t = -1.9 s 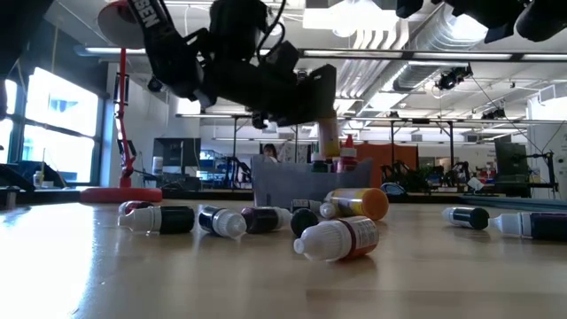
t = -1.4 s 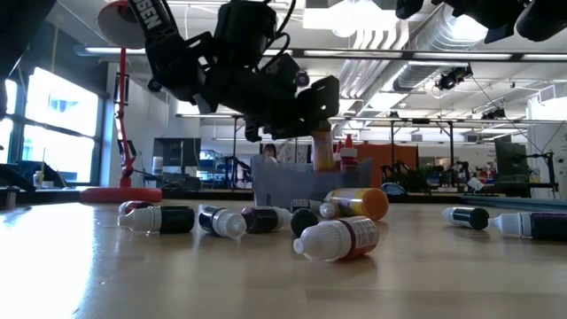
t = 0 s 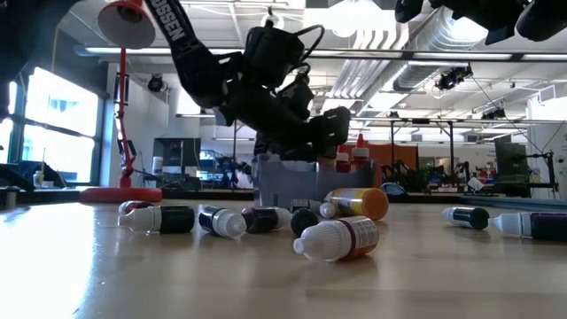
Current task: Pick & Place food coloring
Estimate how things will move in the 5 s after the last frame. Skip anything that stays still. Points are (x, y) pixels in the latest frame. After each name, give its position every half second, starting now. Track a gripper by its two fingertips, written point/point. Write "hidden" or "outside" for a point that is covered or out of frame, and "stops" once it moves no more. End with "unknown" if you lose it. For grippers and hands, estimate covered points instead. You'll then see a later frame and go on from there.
large yellow food coloring bottle: (327, 172) (337, 173) (336, 172) (335, 172) (335, 173) (338, 173) (340, 173) (345, 172) (349, 172) (349, 172) hidden
robot's left gripper: (321, 154)/(334, 152) (330, 161)/(342, 159) (331, 163)/(346, 162) (328, 147)/(346, 148) (321, 156)/(333, 159) (331, 166)/(331, 166) (328, 173)/(328, 173) (339, 161)/(339, 161) (331, 167)/(331, 167) (301, 49)/(301, 49) (267, 25)/(270, 24)
robot's right gripper: outside outside outside outside outside outside outside outside outside (381, 77)/(375, 88) (349, 155)/(354, 164)

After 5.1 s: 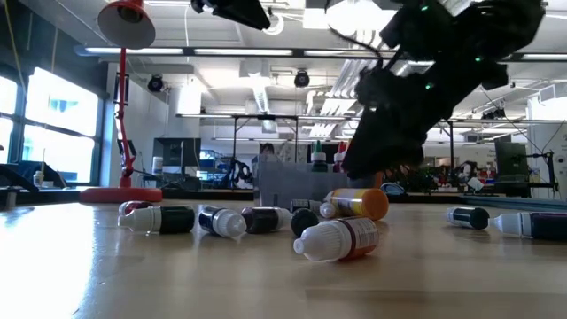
large yellow food coloring bottle: (356, 204) (349, 204) (351, 204) (351, 204) (352, 203) (351, 196) (344, 159) (338, 56) (351, 35) (364, 13) (367, 9)
robot's left gripper: (265, 27)/(270, 26) (258, 36)/(264, 36) (256, 39)/(262, 39) (256, 39)/(262, 39) (256, 39)/(262, 39) (256, 39)/(262, 39) (257, 39)/(263, 39) (255, 39)/(261, 39) (307, 9)/(312, 3) outside outside
robot's right gripper: (342, 167)/(347, 174) (335, 191)/(343, 192) (349, 197)/(348, 196) (348, 197)/(343, 196) (349, 201)/(342, 196) (355, 216)/(347, 209) (337, 168)/(334, 166) (334, 43)/(340, 45) outside/(371, 3) outside/(358, 1) outside/(358, 1)

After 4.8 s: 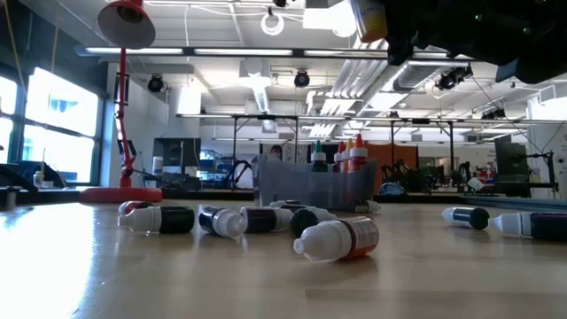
large yellow food coloring bottle: (367, 9) (367, 9) (367, 9) (366, 10) (366, 10) (367, 10) (354, 27) (330, 126) (326, 158) (324, 172) (324, 172)
robot's left gripper: outside outside outside outside outside outside outside (334, 102)/(342, 102) (325, 145)/(335, 145) (319, 158)/(331, 158) (335, 99)/(354, 102)
robot's right gripper: outside/(358, 1) outside/(358, 1) outside/(358, 2) outside/(357, 3) outside/(357, 2) outside/(358, 2) (358, 1)/(355, 13) (379, 22)/(390, 25) outside outside outside

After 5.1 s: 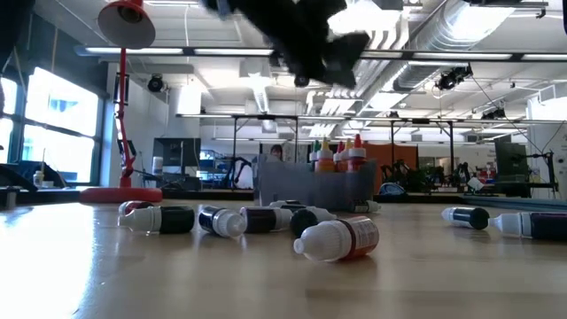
small dark teal bottle: (157, 219) (157, 219) (155, 219) (135, 218) (98, 217) (90, 217) (83, 217) stops
small pink-red bottle: (136, 211) (136, 211) (136, 211) (136, 211) (136, 211) (136, 211) (136, 211) (165, 196) (204, 176) (244, 156) (271, 150)
small navy blue bottle: (221, 222) (221, 222) (216, 221) (185, 219) (205, 218) stops
small dark plum bottle: (267, 219) (267, 219) (267, 219) (270, 212) (289, 162) hidden hidden hidden hidden hidden hidden
robot's left gripper: (335, 83)/(354, 87) (240, 74)/(249, 64) (260, 168)/(264, 160) (263, 226)/(265, 232) (289, 143)/(290, 146) (287, 152)/(291, 155) (259, 124)/(261, 121) (143, 154)/(123, 162) (149, 216)/(130, 225) (244, 165)/(243, 167) (292, 139)/(293, 140)

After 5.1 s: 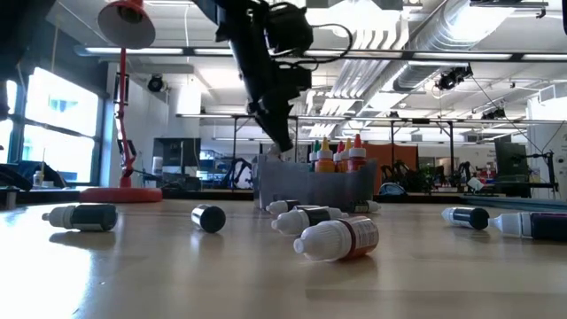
small green-labelled bottle: (466, 217) (466, 217) (466, 217) (480, 218) (483, 220) (482, 221) (481, 221) (482, 221) (482, 221) (466, 222) (447, 225)
robot's left gripper: (286, 147)/(287, 147) (294, 127)/(298, 128) (245, 46)/(250, 46) (235, 59)/(237, 64) (232, 69)/(235, 75) (232, 69)/(235, 75) (232, 69)/(235, 75) (230, 72)/(235, 77) stops
robot's right gripper: outside outside (394, 24)/(392, 36) (445, 204)/(452, 205) (441, 165)/(446, 174) outside/(511, 154) outside/(513, 203) (538, 214)/(488, 211) (474, 192)/(455, 196) (472, 197)/(480, 209) (447, 190)/(453, 203)

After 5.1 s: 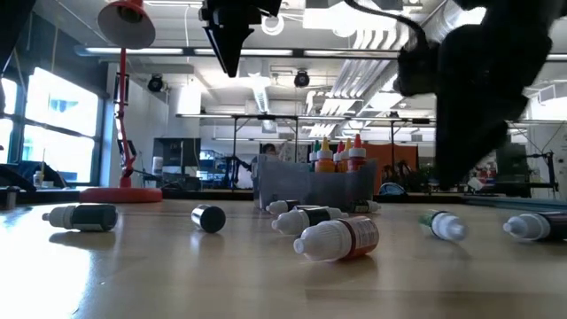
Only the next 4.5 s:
large yellow food coloring bottle: (324, 172) (324, 172) (324, 172) (324, 172) (324, 172) (324, 172) (324, 172) (324, 172) hidden (336, 173)
translucent gray plastic bin: (315, 183) (315, 183) (315, 183) (315, 183) (315, 183) (315, 183) (315, 183) (315, 183) (327, 183) (327, 183)
large green food coloring bottle: (316, 172) (316, 172) (316, 172) (316, 172) (316, 172) (316, 172) (316, 172) (316, 172) (329, 173) (329, 173)
small dark teal bottle: (81, 217) (67, 216) (53, 215) (58, 214) (69, 214) (56, 215) (110, 205) (257, 159) (289, 146) (287, 149)
small black bottle: (319, 214) (319, 214) (319, 214) (319, 214) (319, 214) (319, 214) (319, 214) (319, 214) (279, 214) (270, 213)
robot's left gripper: (229, 74)/(233, 78) (169, 103)/(163, 112) (117, 209)/(90, 220) (124, 164)/(99, 171) (102, 172)/(66, 180) (75, 221)/(28, 233) (117, 211)/(109, 215) (261, 159)/(260, 165) (300, 128)/(302, 132) (298, 136)/(301, 138)
robot's right gripper: (439, 179)/(440, 189) (411, 178)/(407, 175) (383, 165)/(380, 166) (380, 166)/(377, 166) (380, 166)/(378, 166) (380, 166)/(377, 165) (387, 160)/(376, 163) (336, 169)/(321, 168) (323, 221)/(313, 214) (332, 211)/(323, 204)

